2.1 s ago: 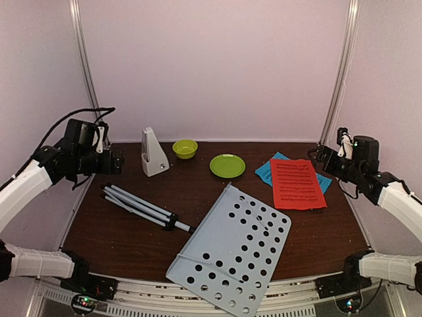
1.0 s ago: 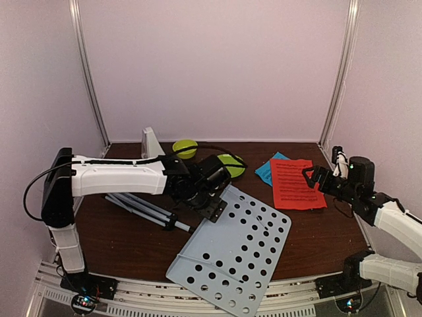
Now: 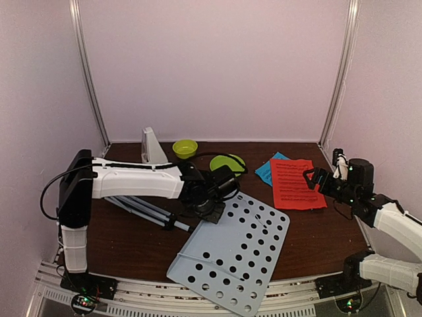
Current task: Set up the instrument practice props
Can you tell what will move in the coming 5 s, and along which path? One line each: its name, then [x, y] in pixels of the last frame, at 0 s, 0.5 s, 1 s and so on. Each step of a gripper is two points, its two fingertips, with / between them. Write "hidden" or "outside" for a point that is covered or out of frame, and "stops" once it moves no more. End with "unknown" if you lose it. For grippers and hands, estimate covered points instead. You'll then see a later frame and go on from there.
white perforated music stand: [216, 242] [217, 223] [226, 182] [231, 138] [239, 115] [246, 110] [252, 105] [258, 105] [265, 102] [266, 98] [267, 98]
robot's left gripper: [209, 214]/[209, 214] [202, 195]/[202, 195] [188, 152]/[189, 152] [181, 121]/[182, 121] [181, 109]/[182, 109] [196, 108]/[196, 108] [200, 106]/[200, 106] [199, 106]/[200, 101] [172, 98]/[164, 70] [129, 128]/[142, 109] [162, 175]/[184, 191]
robot's right gripper: [303, 173]/[321, 180] [314, 163]/[330, 170] [314, 163]/[330, 168] [280, 171]/[294, 167] [237, 155]/[253, 144] [212, 140]/[226, 129] [208, 126]/[212, 122] [209, 126]/[213, 123] [214, 125]/[218, 121] [227, 119]/[232, 118] [225, 124]/[229, 121]

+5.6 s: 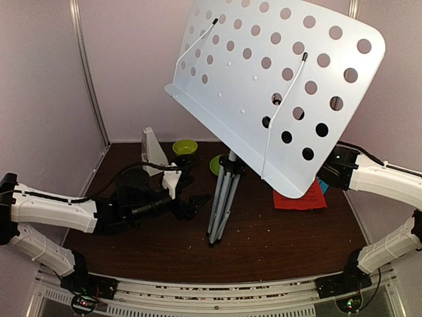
white perforated music stand: [268, 99] [267, 99] [266, 96] [261, 91] [248, 91] [244, 89] [240, 89] [230, 86] [225, 83] [220, 81] [216, 79]
robot's left gripper: [194, 179]/[210, 196] [211, 177]/[224, 188] [219, 184]/[221, 187] [213, 176]/[215, 180] [214, 173]/[216, 176] [210, 172]/[212, 175] [208, 172]/[211, 175] [200, 169]/[202, 172] [194, 167]/[197, 170] [190, 166]/[193, 168] [188, 166]/[191, 168]
robot's right gripper: [223, 131]/[225, 127] [223, 131]/[225, 127] [223, 128]/[225, 124] [223, 115]/[226, 111] [214, 117]/[217, 113] [219, 105]/[229, 94] [231, 159]/[242, 145] [244, 185]/[259, 175] [237, 183]/[253, 175] [233, 176]/[242, 170] [242, 159]/[249, 155]

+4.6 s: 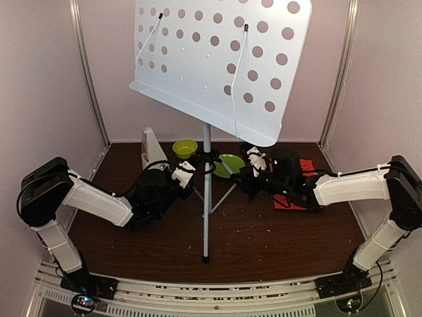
white perforated music stand: [219, 81] [216, 79] [211, 77] [205, 74] [204, 74] [205, 74] [208, 74] [213, 72] [217, 71] [214, 71] [207, 70]
robot's left gripper: [190, 165]/[193, 168] [187, 165]/[190, 168] [184, 164]/[187, 166] [180, 162]/[183, 164] [178, 163]/[182, 165] [166, 172]/[180, 180] [163, 178]/[175, 189] [177, 179]/[186, 191] [176, 183]/[182, 191] [184, 182]/[186, 184] [173, 189]/[175, 191]
robot's right gripper: [233, 175]/[241, 170] [243, 153]/[250, 150] [231, 168]/[245, 161] [204, 199]/[217, 196] [199, 192]/[204, 192] [201, 196]/[204, 195] [208, 196]/[211, 194] [215, 193]/[217, 192] [222, 191]/[224, 189] stops

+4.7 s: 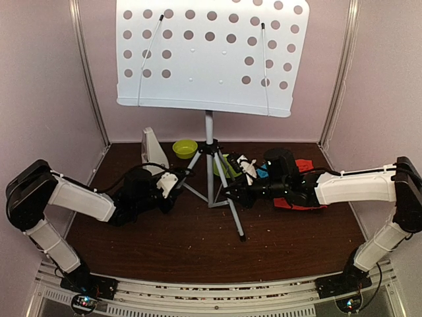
red sheet music: [296, 185] [296, 185] [296, 185] [296, 185] [296, 185] [296, 185] [296, 185] [296, 185] [296, 183] [309, 171] [308, 182]
robot's left gripper: [179, 187]/[180, 189] [170, 189]/[172, 191] [176, 191]/[178, 194] [174, 194]/[180, 200] [169, 187]/[184, 203] [164, 175]/[183, 193] [163, 175]/[182, 194] [161, 175]/[181, 193] [159, 173]/[179, 191] [163, 169]/[183, 189] [180, 166]/[196, 193]
robot's right gripper: [224, 191]/[226, 189] [220, 189]/[222, 187] [227, 190]/[228, 189] [231, 191]/[235, 187] [253, 180]/[266, 177] [315, 182]/[326, 194] [321, 196]/[329, 210] [322, 195]/[325, 202] [325, 193]/[325, 194] [330, 160]/[330, 160] [321, 164]/[321, 164]

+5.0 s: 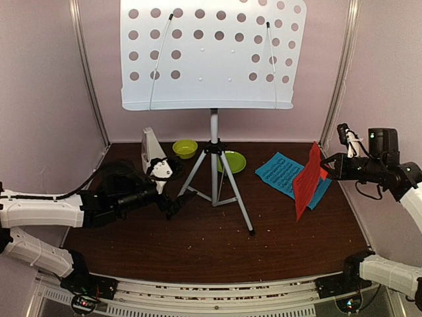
red sheet music: [308, 181] [309, 196] [305, 226] [285, 239] [270, 233] [249, 203] [242, 170] [243, 159] [259, 125] [280, 73] [267, 58]
robot's left gripper: [178, 166]/[195, 193] [196, 162]/[208, 196] [230, 167]/[233, 209] [272, 197]/[268, 230] [274, 225]/[274, 226] [238, 193]/[238, 193] [214, 158]/[214, 158] [208, 152]/[208, 152] [199, 136]/[201, 149] [154, 90]/[172, 103] [133, 56]/[159, 63]
robot's right gripper: [321, 163]/[321, 163] [321, 176]/[321, 176] [319, 212]/[319, 211] [306, 215]/[306, 215] [300, 208]/[301, 195] [313, 178]/[317, 152] [284, 192]/[292, 166] [276, 166]/[278, 158] [288, 130]/[288, 129] [320, 75]/[320, 75] [304, 49]/[304, 49]

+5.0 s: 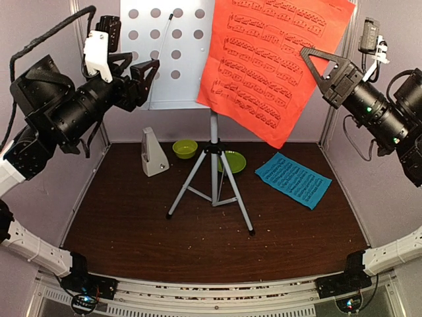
white perforated music stand: [211, 69] [211, 69] [205, 72] [203, 74] [202, 74] [202, 74] [202, 74] [202, 73] [200, 72] stops
red sheet music: [268, 59] [261, 50] [244, 43] [220, 38] [190, 40] [172, 43] [166, 44] [161, 45] [156, 45] [153, 44] [149, 43]
robot's left gripper: [133, 56]/[159, 63] [156, 54]/[167, 58] [146, 59]/[147, 60] [139, 60]/[140, 60] [141, 61]/[142, 61] [141, 61]/[142, 61] [141, 60]/[142, 61] [141, 60]/[142, 60] [141, 60]/[142, 60] [138, 59]/[150, 66] [126, 54]/[151, 71]
robot's right gripper: [304, 49]/[304, 49] [296, 31]/[296, 31] [281, 27]/[281, 27] [257, 17]/[257, 17] [224, 16]/[224, 16] [204, 18]/[204, 18] [196, 22]/[196, 21] [188, 25]/[189, 25] [184, 26]/[195, 19] [182, 27]/[200, 16] [192, 29]/[213, 16]

